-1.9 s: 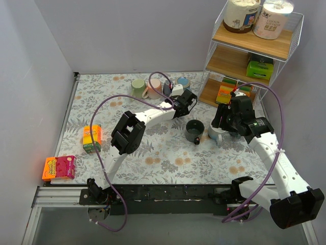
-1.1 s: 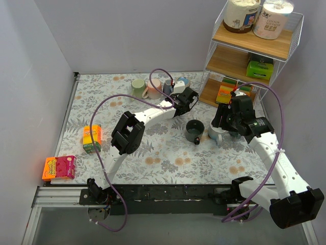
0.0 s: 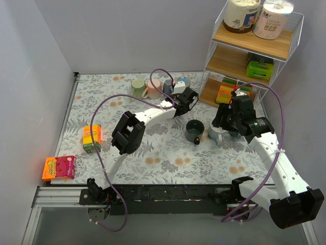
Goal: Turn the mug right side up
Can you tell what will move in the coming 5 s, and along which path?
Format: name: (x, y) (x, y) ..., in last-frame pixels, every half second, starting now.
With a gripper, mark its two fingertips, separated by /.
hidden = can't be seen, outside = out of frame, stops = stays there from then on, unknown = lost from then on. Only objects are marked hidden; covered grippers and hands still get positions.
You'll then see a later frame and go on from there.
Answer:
mauve mug with black handle: hidden hidden (174, 58) (182, 55) (188, 52) (186, 51) (182, 59) (177, 74) (168, 107) (167, 130) (170, 135)
robot's left gripper: (179, 108)/(181, 108) (175, 107)/(177, 106) (175, 77)/(177, 77) (183, 68)/(185, 68) (187, 69)/(188, 69) (187, 67)/(188, 68) (177, 74)/(182, 76) (156, 90)/(173, 93) (135, 83)/(154, 81) (134, 89)/(154, 86) (131, 91)/(152, 85)
robot's right gripper: (213, 122)/(224, 125) (208, 120)/(218, 122) (188, 99)/(193, 98) (188, 80)/(184, 77) (189, 74)/(183, 73) (185, 71)/(185, 71) (182, 77)/(181, 77) (179, 88)/(179, 88) (172, 120)/(172, 120) (175, 139)/(176, 139) (179, 140)/(180, 139)

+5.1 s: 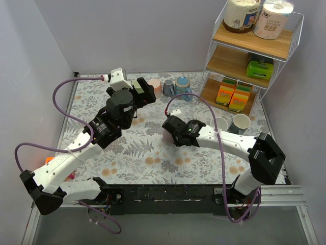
light green mug: (138, 88) (138, 88) (138, 88) (138, 88) (138, 88) (138, 88) (139, 88) (141, 88) (141, 87) (140, 89) (136, 71)
robot's left gripper: (132, 92)/(152, 86) (132, 93)/(152, 87) (131, 92)/(152, 86) (132, 93)/(152, 87) (130, 99)/(147, 93) (127, 98)/(142, 94) (126, 93)/(138, 92) (132, 94)/(138, 94) (134, 93)/(136, 93) (134, 95)/(136, 95) (132, 80)/(134, 80)
robot's right gripper: (180, 140)/(180, 140) (181, 141)/(182, 141) (178, 142)/(184, 138) (168, 138)/(179, 131) (178, 118)/(191, 116) (184, 119)/(196, 117) (187, 119)/(197, 118) (187, 121)/(197, 120) (187, 121)/(197, 120) (182, 121)/(192, 120) (163, 111)/(172, 109)

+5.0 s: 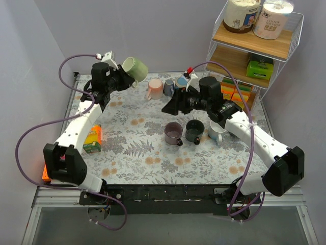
light green mug: (135, 70) (136, 57) (138, 55) (141, 56) (141, 60) (144, 76) (152, 95) (150, 112) (147, 128) (148, 138) hidden
robot's left gripper: (132, 80)/(134, 79) (134, 71)/(135, 70) (137, 69)/(137, 69) (141, 71)/(141, 71) (140, 74)/(141, 73) (137, 89)/(143, 88) (126, 116)/(137, 110) (111, 119)/(124, 107) stops
robot's right gripper: (162, 110)/(170, 107) (147, 92)/(149, 90) (142, 81)/(142, 77) (138, 78)/(138, 78) (138, 80)/(138, 80) (142, 94)/(143, 94) (152, 111)/(153, 111) (154, 138)/(155, 137) (154, 141)/(156, 141) (157, 148)/(159, 147) (158, 147)/(159, 146)

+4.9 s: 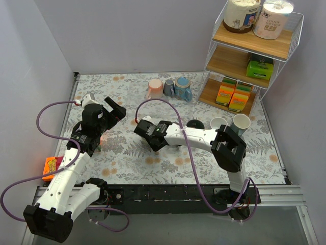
blue butterfly mug: (182, 88) (182, 88) (182, 88) (182, 88) (182, 88) (182, 88) (182, 88) (182, 88) (183, 88) (183, 86) (173, 81)
robot's left gripper: (111, 120)/(125, 108) (110, 120)/(124, 108) (110, 120)/(124, 109) (109, 118)/(124, 107) (112, 113)/(127, 103) (115, 109)/(130, 100) (116, 109)/(131, 100) (116, 109)/(131, 100) (116, 109)/(131, 99) (121, 110)/(135, 101) (139, 106)/(150, 100)
robot's right gripper: (158, 147)/(159, 146) (157, 151)/(158, 150) (155, 152)/(162, 147) (148, 145)/(161, 137) (172, 99)/(185, 95) (181, 95)/(192, 90) (182, 92)/(192, 87) (186, 93)/(188, 92) (186, 94)/(188, 93) (186, 90)/(189, 89) (176, 82)/(178, 82)

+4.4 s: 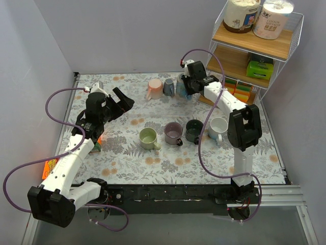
blue butterfly mug: (184, 86) (174, 81) (165, 77) (159, 73) (160, 73) (161, 73) (163, 74) (162, 78) (146, 76) (125, 102) (119, 126)
robot's left gripper: (119, 110)/(133, 101) (135, 107)/(146, 100) (160, 99)/(166, 97) (159, 91)/(163, 88) (164, 89)/(165, 87) (164, 87)/(164, 85) (164, 87)/(164, 86) (161, 89)/(161, 88) (145, 81)/(147, 79) (119, 106)/(122, 104) (113, 137)/(117, 135)
robot's right gripper: (187, 91)/(190, 90) (178, 84)/(180, 84) (167, 81)/(168, 82) (163, 80)/(164, 81) (164, 82)/(165, 83) (164, 84)/(165, 85) (164, 86)/(165, 87) (162, 92)/(165, 96) (162, 95)/(166, 100) (165, 97)/(170, 101) (166, 97)/(171, 101)

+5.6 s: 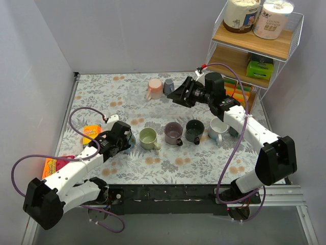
small grey-blue mug: (169, 88) (169, 88) (169, 88) (169, 88) (169, 88) (169, 88) (169, 88) (169, 88) (169, 88) (169, 87) (168, 81)
robot's left gripper: (122, 143)/(126, 142) (124, 145)/(128, 144) (128, 149)/(131, 147) (124, 151)/(136, 145) (121, 142)/(140, 134) (127, 125)/(146, 118) (129, 125)/(148, 119) (129, 125)/(148, 118) (126, 125)/(145, 118) (124, 126)/(143, 118) (127, 125)/(145, 117)
robot's right gripper: (168, 96)/(172, 100) (168, 96)/(173, 100) (168, 97)/(173, 101) (169, 98)/(174, 102) (170, 96)/(177, 100) (172, 90)/(184, 87) (171, 87)/(181, 84) (169, 91)/(178, 87) (170, 92)/(172, 91) (172, 91)/(172, 91) (174, 89)/(174, 89)

